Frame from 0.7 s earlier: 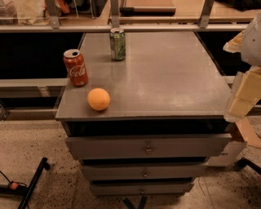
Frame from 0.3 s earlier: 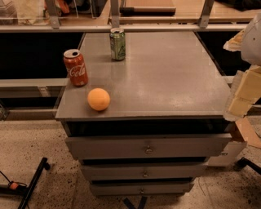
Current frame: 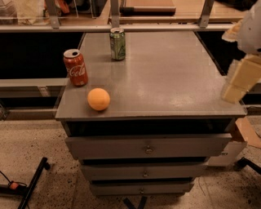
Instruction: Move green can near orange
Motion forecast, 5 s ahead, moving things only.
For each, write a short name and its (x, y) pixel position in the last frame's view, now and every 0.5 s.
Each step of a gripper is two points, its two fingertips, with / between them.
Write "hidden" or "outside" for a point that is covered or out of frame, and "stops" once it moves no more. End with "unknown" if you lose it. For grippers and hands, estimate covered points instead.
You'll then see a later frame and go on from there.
robot gripper: (227, 100)/(223, 37) (204, 79)/(211, 20) (194, 72)/(205, 16) (185, 70)/(197, 18) (166, 63)/(181, 19) (148, 57)/(166, 20) (132, 56)/(151, 22) (122, 58)/(142, 23) (121, 58)/(141, 23) (116, 55)/(138, 26) (112, 54)/(135, 28)

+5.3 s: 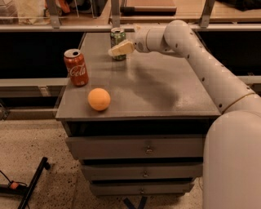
green can: (118, 44) (118, 43) (120, 42) (121, 41) (122, 38) (124, 42) (125, 46) (126, 51) (124, 56) (121, 60) (119, 64)
robot gripper: (110, 53)/(132, 29) (109, 47)/(121, 32) (111, 44)/(119, 34) (113, 42)/(120, 33) (115, 40)/(121, 31) (116, 44)/(122, 34) (117, 49)/(124, 37) (118, 53)/(124, 40) (116, 58)/(123, 47) (113, 63)/(120, 50) (113, 67)/(120, 51)

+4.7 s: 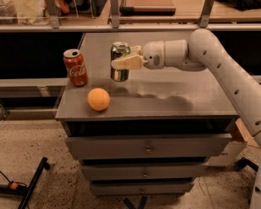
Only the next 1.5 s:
green can: (120, 62) (119, 65) (117, 69) (116, 72)
robot gripper: (113, 64)/(119, 51) (114, 68)/(121, 50) (115, 73)/(122, 50) (116, 76)/(123, 49)

